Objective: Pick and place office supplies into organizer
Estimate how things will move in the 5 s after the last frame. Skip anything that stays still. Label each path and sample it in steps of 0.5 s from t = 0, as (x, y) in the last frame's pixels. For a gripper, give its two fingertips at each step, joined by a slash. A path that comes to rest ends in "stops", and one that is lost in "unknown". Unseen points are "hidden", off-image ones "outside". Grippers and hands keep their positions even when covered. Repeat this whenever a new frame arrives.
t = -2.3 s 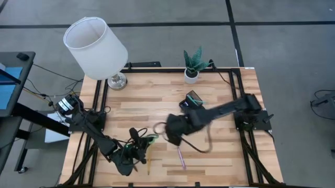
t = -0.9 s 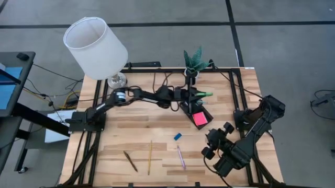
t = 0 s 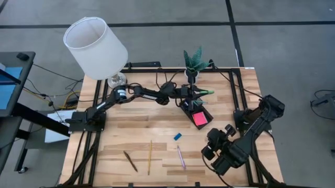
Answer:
green scissors: (204, 94) (200, 96) (199, 95) (199, 100) stops
robot's left gripper: (208, 93)/(208, 93) (203, 93)/(203, 93) (204, 89)/(204, 93) (206, 85)/(205, 91) (191, 101)/(186, 108) (176, 139)/(169, 142) (159, 122)/(157, 126) (141, 126)/(140, 130) (143, 129)/(142, 133) (147, 134)/(145, 138) (144, 141)/(143, 145)
robot's right gripper: (209, 137)/(212, 134) (207, 135)/(210, 132) (207, 135)/(210, 132) (206, 139)/(209, 136) (206, 145)/(209, 142) (201, 149)/(204, 146) (188, 155)/(190, 152) (187, 163)/(190, 161) (188, 170)/(191, 168) (187, 174)/(190, 171) (182, 159)/(185, 157)

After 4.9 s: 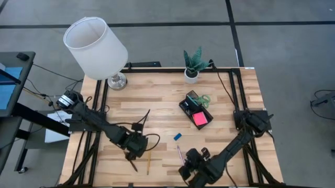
purple pen: (181, 157) (181, 157) (183, 155) (186, 152) (187, 153) (187, 153) (182, 151) (187, 151) (189, 164) stops
robot's left gripper: (142, 140)/(141, 144) (145, 140)/(145, 144) (145, 140)/(145, 144) (146, 140)/(145, 143) (147, 140)/(147, 144) stops
robot's right gripper: (185, 159)/(188, 157) (180, 162)/(183, 159) (183, 158)/(186, 155) (191, 158)/(194, 155) (196, 163)/(198, 160) (193, 160)/(195, 157) (187, 155)/(188, 154) (193, 151)/(194, 151) (192, 154)/(192, 153) (190, 163)/(192, 159) (194, 170)/(195, 166)

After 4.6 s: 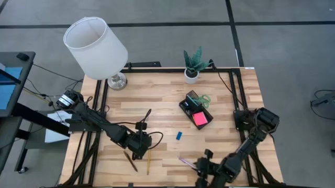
purple pen: (189, 164) (189, 164) (189, 164) hidden hidden hidden hidden hidden hidden hidden (194, 100)
robot's left gripper: (149, 139)/(148, 143) (149, 139)/(149, 143) (151, 139)/(150, 143) (151, 139)/(151, 143) (154, 139)/(153, 143) (154, 139)/(153, 143) (154, 139)/(153, 143) (154, 139)/(153, 143) (154, 139)/(153, 143) (143, 136)/(142, 140) (133, 154)/(132, 158)
robot's right gripper: (192, 168)/(193, 164) (193, 168)/(195, 165) (194, 165)/(195, 162) (194, 163)/(194, 162) (196, 150)/(196, 149) (206, 115)/(207, 114) (206, 104)/(207, 103) (201, 101)/(202, 99) (197, 101)/(200, 97) (194, 104)/(197, 100) (186, 133)/(187, 127)

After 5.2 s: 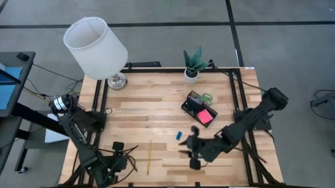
dark brown pen: (130, 161) (130, 161) (130, 161) hidden hidden hidden hidden (174, 121) (192, 98) hidden hidden
robot's left gripper: (128, 159)/(128, 163) (131, 165)/(130, 169) (134, 167)/(132, 171) (138, 167)/(136, 170) (138, 165)/(137, 169) (137, 164)/(137, 165) (154, 144)/(154, 144) (181, 117)/(181, 117) (193, 96)/(193, 96) (209, 94)/(209, 94) (208, 94)/(208, 94)
robot's right gripper: (178, 149)/(179, 144) (161, 154)/(161, 149) (158, 154)/(157, 150) (156, 153)/(155, 149) (154, 148)/(153, 144) (157, 153)/(155, 149) (171, 169)/(167, 165) (180, 174)/(177, 168) (179, 156)/(180, 149) (181, 154)/(182, 148) (187, 163)/(187, 156)

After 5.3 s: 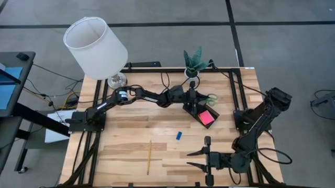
robot's left gripper: (208, 98)/(208, 98) (208, 98)/(208, 99) (209, 99)/(209, 104) (198, 98)/(198, 103) (159, 100)/(158, 105) (141, 118)/(142, 123) (138, 142)/(141, 146) (144, 161)/(148, 165) (146, 168)/(149, 171) (146, 165)/(149, 168) (151, 160)/(154, 162)
robot's right gripper: (187, 163)/(187, 157) (187, 163)/(187, 157) (187, 163)/(187, 157) (188, 164)/(188, 157) (172, 147)/(173, 142) (159, 152)/(157, 147) (159, 145)/(156, 141) (157, 138)/(154, 133) stops

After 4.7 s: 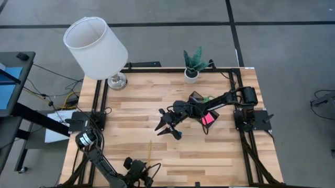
robot's left gripper: (147, 163)/(150, 165) (152, 159)/(155, 161) (152, 158)/(155, 161) (152, 157)/(155, 159) (150, 152)/(153, 155) (147, 156)/(150, 157) (144, 162)/(147, 163) (146, 161)/(150, 162) (146, 160)/(150, 161) (146, 156)/(150, 157) (148, 154)/(151, 156)

